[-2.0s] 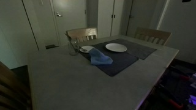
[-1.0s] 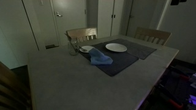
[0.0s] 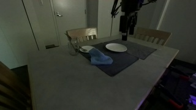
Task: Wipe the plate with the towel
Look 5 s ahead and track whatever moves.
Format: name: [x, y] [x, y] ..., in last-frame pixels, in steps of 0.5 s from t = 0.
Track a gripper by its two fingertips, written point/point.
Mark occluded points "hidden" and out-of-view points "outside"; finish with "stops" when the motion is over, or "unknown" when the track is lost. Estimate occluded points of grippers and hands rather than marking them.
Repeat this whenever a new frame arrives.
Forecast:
blue towel: [100, 58] [100, 58] [100, 58] [100, 58] [100, 58] [100, 58] [100, 58] [100, 58] [100, 58] [101, 57] [102, 53]
gripper: [130, 34]/[124, 39] [127, 38]/[121, 44] [116, 47]/[113, 53] [110, 50]/[106, 57] [110, 51]/[106, 56] [106, 49]/[102, 54] [103, 55]/[99, 61] [100, 54]/[95, 59] [101, 55]/[97, 60] [101, 57]/[99, 59] [101, 53]/[100, 54]

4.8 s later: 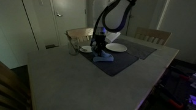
blue towel: [102, 56] [104, 50] [108, 43] [114, 40] [120, 40] [126, 44] [130, 48] [127, 46] [124, 46] [124, 48] [124, 48]
gripper: [101, 55]/[100, 56] [103, 48]/[102, 49] [107, 42]/[106, 43] [113, 38]/[112, 39] [120, 39]/[119, 39] [127, 43]/[126, 44] [129, 47]/[127, 47] [126, 42]/[125, 43] [122, 43]/[121, 43] [123, 45]/[122, 46] [124, 47]/[122, 47]

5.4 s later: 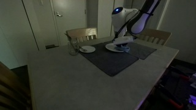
blue towel: [123, 48] [119, 48] [114, 48] [116, 48] [120, 47] [121, 48] [115, 48] [112, 48] [112, 48] [116, 48] [119, 48]
gripper: [123, 48]/[121, 48] [118, 48]/[116, 48] [114, 48]/[113, 48] [115, 48]/[113, 48] [121, 47]/[119, 47] [121, 47]/[119, 47] [116, 48]/[114, 48] [111, 49]/[110, 49] [114, 48]/[113, 48] [120, 45]/[119, 46] [118, 48]/[117, 48]

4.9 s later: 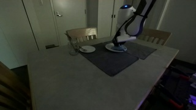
blue towel: [119, 48] [119, 48] [119, 48] [120, 47] [117, 48] [114, 49] [112, 49] [107, 51] [101, 55] [100, 56] [99, 58]
gripper: [119, 48]/[117, 48] [115, 48]/[113, 48] [114, 48]/[112, 48] [121, 46]/[120, 46] [119, 47]/[118, 47] [115, 48]/[114, 48] [113, 49]/[112, 49] [107, 50]/[105, 50] [99, 52]/[97, 53] [97, 56]/[96, 57] [100, 56]/[95, 58]

